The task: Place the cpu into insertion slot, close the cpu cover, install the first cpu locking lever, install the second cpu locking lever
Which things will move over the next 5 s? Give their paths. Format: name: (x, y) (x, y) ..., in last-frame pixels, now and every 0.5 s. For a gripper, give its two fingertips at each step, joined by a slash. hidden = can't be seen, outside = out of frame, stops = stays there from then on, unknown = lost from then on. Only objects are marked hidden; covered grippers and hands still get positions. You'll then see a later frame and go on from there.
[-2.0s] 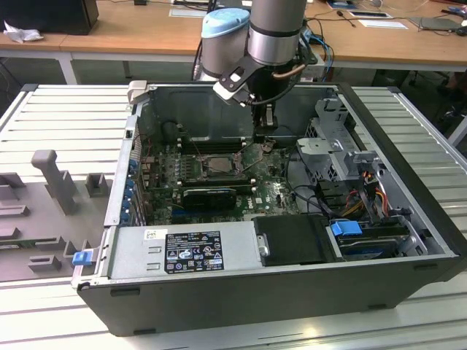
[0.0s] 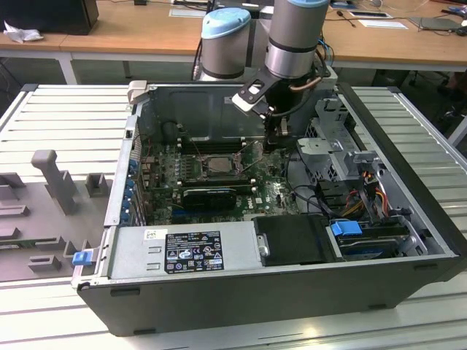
metal cpu socket cover: (250, 156) (248, 154) (245, 153) (235, 155) (222, 164) stops
gripper: (268, 151)/(268, 151) (264, 151)/(264, 151) (261, 151)/(261, 151) (254, 151)/(254, 151) (236, 154)/(236, 154) (225, 158)/(225, 158) (223, 158)/(222, 158) (221, 158)/(221, 158) (221, 155)/(221, 154) (221, 151)/(221, 151) (222, 148)/(222, 147)

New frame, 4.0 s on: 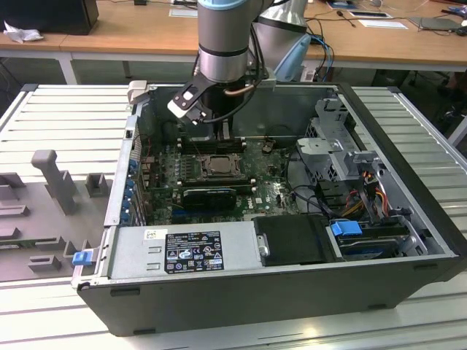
gripper: (221, 155)/(221, 154) (221, 151)/(221, 151) (222, 148)/(222, 147) (222, 144)/(222, 144) stops

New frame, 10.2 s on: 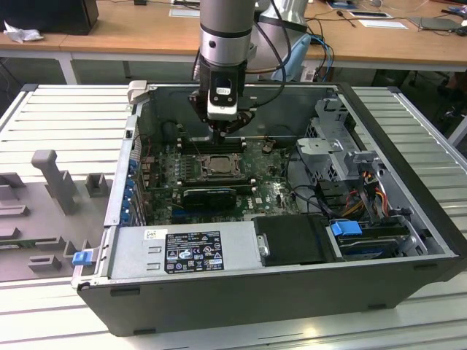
gripper: (219, 144)/(218, 144) (218, 144)/(218, 144) (218, 144)/(218, 144) (217, 144)/(217, 144) (217, 144)/(217, 144) (217, 144)/(216, 144) (217, 144)/(216, 144) (213, 145)/(213, 145) (208, 145)/(208, 145) (207, 145)/(207, 145) (202, 145)/(202, 145)

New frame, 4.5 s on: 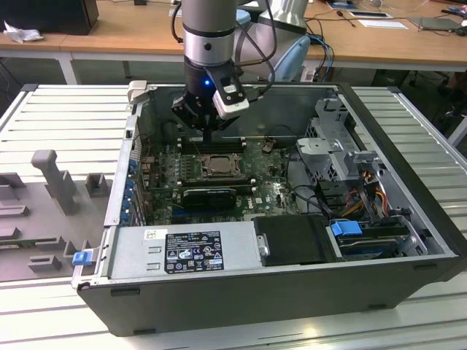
gripper: (207, 145)/(207, 145) (202, 145)/(202, 145) (197, 145)/(197, 145) (195, 145)/(194, 145) (184, 146)/(183, 146) (182, 144)/(182, 144) (182, 139)/(182, 139) (183, 139)/(182, 139) (184, 139)/(184, 139) stops

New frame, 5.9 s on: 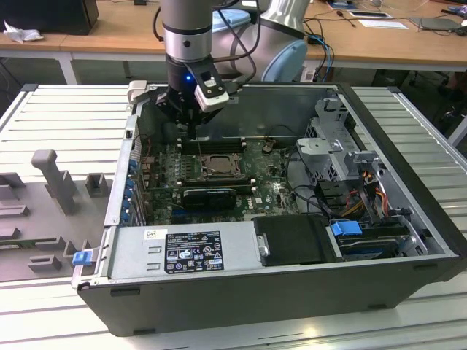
metal cpu locking lever: (200, 147) (204, 147) (208, 148) (211, 149) (215, 149) stops
gripper: (193, 139)/(193, 139) (197, 139)/(197, 139) (204, 139)/(204, 139) (207, 140)/(207, 140) (209, 140)/(208, 140) (209, 141)/(209, 141) (209, 142)/(209, 142) (211, 143)/(210, 143) (213, 144)/(213, 144) (214, 145)/(214, 145) (217, 147)/(216, 147)

